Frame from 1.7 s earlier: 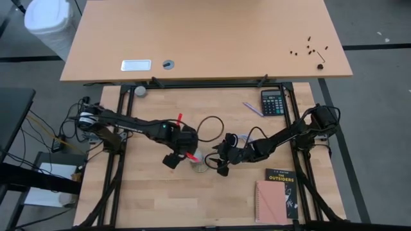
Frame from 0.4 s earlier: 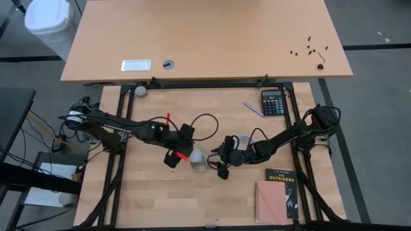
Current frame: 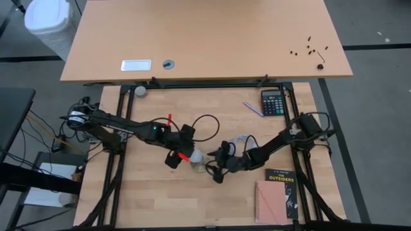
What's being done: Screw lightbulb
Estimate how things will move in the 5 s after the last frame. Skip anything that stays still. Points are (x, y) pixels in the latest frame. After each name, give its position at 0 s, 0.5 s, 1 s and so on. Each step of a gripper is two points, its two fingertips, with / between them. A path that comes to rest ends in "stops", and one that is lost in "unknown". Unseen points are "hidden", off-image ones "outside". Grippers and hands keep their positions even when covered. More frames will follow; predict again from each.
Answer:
white lightbulb: (196, 156) (196, 156) (196, 154) (195, 148) (195, 147) (196, 147) (196, 146) (196, 146) hidden hidden hidden
round metal lamp base with socket: (200, 165) (200, 165) (199, 163) (198, 157) stops
robot's left gripper: (195, 143)/(188, 156) (195, 143)/(188, 156) (195, 143)/(188, 157) (195, 138)/(190, 152) (195, 136)/(190, 150) (198, 140)/(192, 153) (198, 138)/(192, 151) stops
robot's right gripper: (204, 164)/(207, 154) (199, 165)/(202, 154) (197, 161)/(200, 151) (196, 154)/(199, 144) stops

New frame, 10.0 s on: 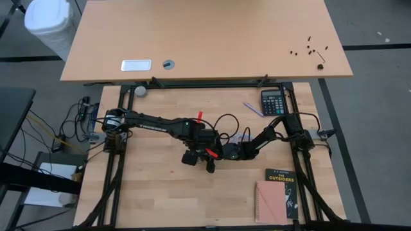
robot's left gripper: (199, 143)/(196, 154) (201, 141)/(197, 154) (200, 138)/(196, 152) (197, 136)/(193, 150) (200, 132)/(195, 146) (193, 128)/(189, 143) (187, 128)/(185, 142) (183, 128)/(180, 141) (184, 118)/(176, 130) (198, 129)/(184, 133) (203, 131)/(190, 134)

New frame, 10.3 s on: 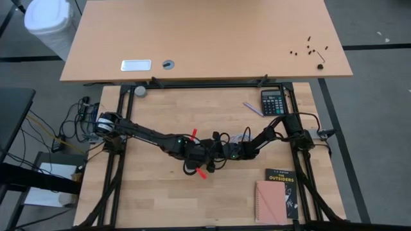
robot's left gripper: (206, 144)/(193, 146) (205, 140)/(191, 145) (201, 134)/(187, 140) (191, 122)/(181, 133) (189, 127)/(183, 141) (193, 130)/(187, 143) (196, 133)/(186, 144) (196, 134)/(186, 145) (193, 134)/(187, 147) (191, 137)/(190, 151) (193, 138)/(193, 152)

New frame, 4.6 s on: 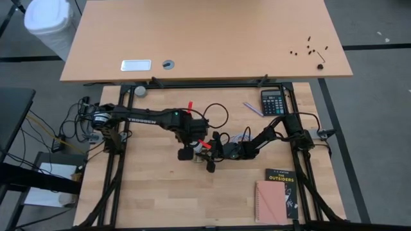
robot's left gripper: (191, 138)/(190, 152) (193, 136)/(193, 150) (195, 134)/(191, 147) (198, 139)/(195, 153) (199, 141)/(196, 154) (197, 143)/(197, 155) (197, 143)/(197, 153) (198, 143)/(196, 153) (204, 148)/(195, 156) (205, 151)/(195, 156) (208, 143)/(197, 151)

